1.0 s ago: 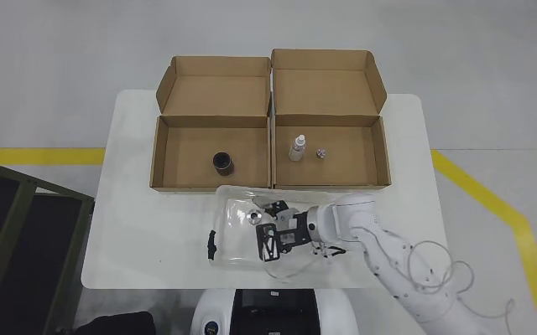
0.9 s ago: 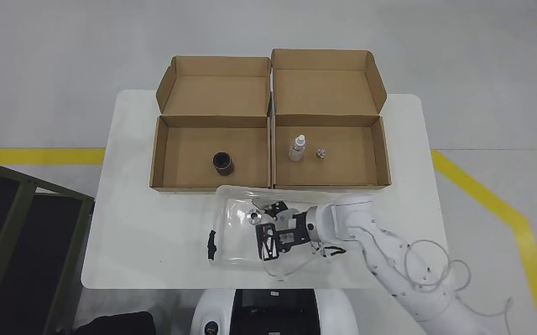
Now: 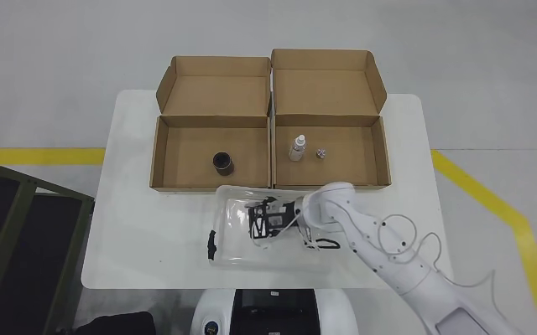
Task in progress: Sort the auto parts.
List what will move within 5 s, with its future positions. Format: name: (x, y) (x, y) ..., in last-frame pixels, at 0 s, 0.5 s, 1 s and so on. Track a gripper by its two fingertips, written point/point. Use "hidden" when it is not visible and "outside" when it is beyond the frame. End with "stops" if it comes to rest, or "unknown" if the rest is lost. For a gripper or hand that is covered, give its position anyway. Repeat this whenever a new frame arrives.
silver metal socket: (254, 218) (253, 218) (247, 213) (254, 187) (277, 152) (301, 117) (277, 151) (252, 166) (243, 162) (244, 160) hidden
robot's right gripper: (251, 233)/(248, 204) (248, 225)/(247, 211) (240, 223)/(239, 206) (244, 198)/(244, 177) (272, 162)/(275, 138) (302, 113)/(308, 87) (262, 165)/(264, 143) (242, 175)/(243, 156) (236, 169)/(238, 153) (237, 162)/(239, 148) (240, 161)/(242, 147)

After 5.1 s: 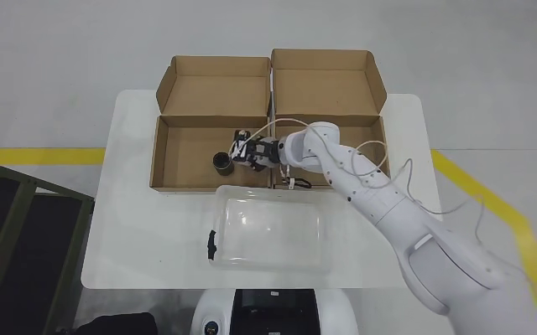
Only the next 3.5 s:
robot's right gripper: (239, 162)/(242, 147) (236, 163)/(240, 141) (228, 168)/(232, 130) (258, 184)/(268, 123) (316, 169)/(342, 113) (359, 181)/(395, 132) (385, 192)/(426, 148) (387, 193)/(429, 149)

